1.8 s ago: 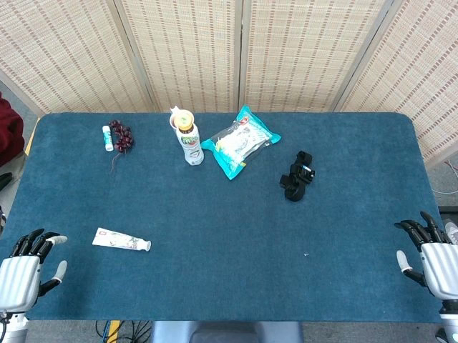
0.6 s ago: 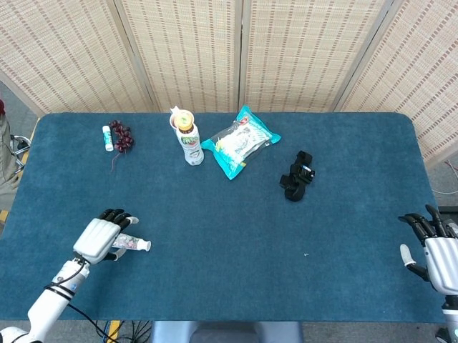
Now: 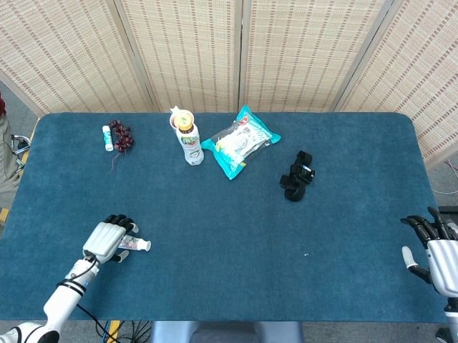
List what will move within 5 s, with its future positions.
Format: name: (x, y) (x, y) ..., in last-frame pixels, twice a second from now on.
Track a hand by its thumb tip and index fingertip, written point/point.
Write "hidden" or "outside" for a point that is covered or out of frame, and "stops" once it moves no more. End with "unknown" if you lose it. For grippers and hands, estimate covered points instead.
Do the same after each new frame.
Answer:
white toothpaste tube: (120, 240) (120, 240) (120, 236) (120, 229) (134, 221) (159, 217) (171, 213) (171, 210) (170, 209) (174, 209) (174, 208)
left robot hand: (127, 252)/(137, 231) (127, 252)/(136, 232) (128, 244)/(133, 230) (129, 234)/(132, 222) (142, 225)/(145, 213) (166, 221)/(170, 210) (178, 217)/(183, 206) (179, 215)/(183, 204) (178, 213)/(181, 203) (182, 212)/(185, 202) (182, 212)/(185, 201)
right robot hand: (405, 248)/(400, 219) (406, 249)/(401, 221) (404, 249)/(399, 221) (397, 246)/(391, 218) (358, 236)/(344, 213) (300, 232)/(275, 212) (264, 231)/(237, 212) (255, 226)/(229, 208) (250, 224)/(222, 203) (237, 226)/(210, 206) (227, 227)/(201, 208)

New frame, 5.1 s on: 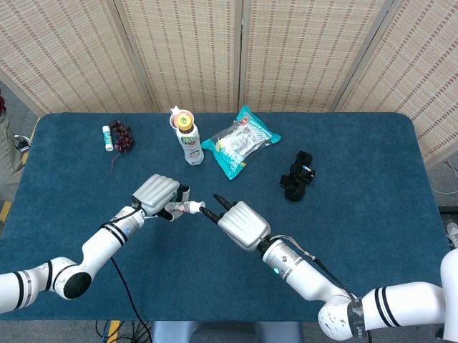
white toothpaste tube: (174, 208) (174, 207) (174, 208) (173, 207) (173, 207) (173, 207) (173, 209) (172, 211) (167, 211) (163, 214) (164, 215)
left robot hand: (182, 212)/(185, 201) (182, 211)/(185, 201) (182, 211)/(185, 201) (182, 211)/(185, 200) (181, 210)/(184, 200) (181, 210)/(183, 200) (182, 211)/(184, 201) (183, 213)/(185, 203) (178, 213)/(180, 203) (174, 216)/(176, 207) (166, 217)/(172, 208)
right robot hand: (225, 227)/(200, 208) (223, 225)/(198, 206) (222, 224)/(197, 205) (223, 224)/(199, 205) (226, 224)/(203, 205) (229, 223)/(207, 204) (230, 222)/(210, 204) (229, 221)/(209, 203) (246, 222)/(220, 194) (273, 223)/(245, 188) (292, 221)/(265, 183)

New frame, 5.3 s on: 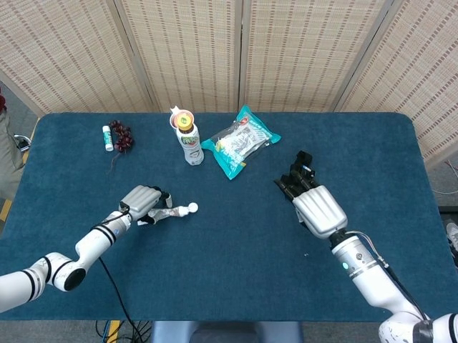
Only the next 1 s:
left robot hand: (159, 217)/(170, 207) (155, 204)/(167, 189) (109, 214)/(112, 180)
right robot hand: (300, 219)/(274, 180) (316, 210)/(293, 177) (356, 211)/(343, 174)

